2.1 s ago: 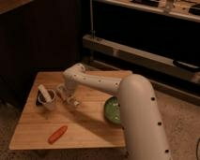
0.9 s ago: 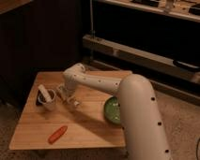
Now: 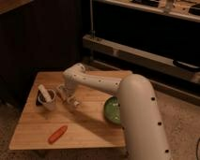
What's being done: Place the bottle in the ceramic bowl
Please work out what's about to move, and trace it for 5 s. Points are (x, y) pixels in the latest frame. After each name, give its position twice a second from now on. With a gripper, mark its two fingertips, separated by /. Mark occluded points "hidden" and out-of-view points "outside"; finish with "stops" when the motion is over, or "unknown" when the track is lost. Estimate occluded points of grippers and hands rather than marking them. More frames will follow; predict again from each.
clear plastic bottle: (67, 95) (67, 95) (67, 95) (67, 95) (67, 95) (68, 96) (71, 96) (74, 98) (80, 95) (88, 96) (94, 91)
robot gripper: (63, 101)/(69, 94) (63, 101)/(69, 94) (63, 100)/(69, 94) (63, 100)/(69, 94) (63, 100)/(69, 94) (64, 99)/(70, 94) (67, 99)/(73, 94) (70, 101)/(76, 96) (75, 97)/(82, 92) (83, 99)/(90, 94) (89, 95)/(96, 89)

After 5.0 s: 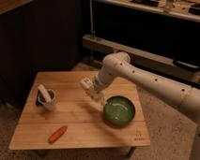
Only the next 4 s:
clear plastic bottle: (94, 91) (100, 94) (104, 96) (109, 98) (112, 100) (112, 101) (112, 102) (110, 103) (110, 105)
robot gripper: (89, 95)/(96, 89) (95, 97)/(102, 92) (100, 99)/(106, 94) (104, 101)/(110, 95) (107, 103)/(113, 97) (106, 103)/(113, 98) (106, 104)/(113, 98) (106, 105)/(112, 98) (107, 109)/(111, 97)

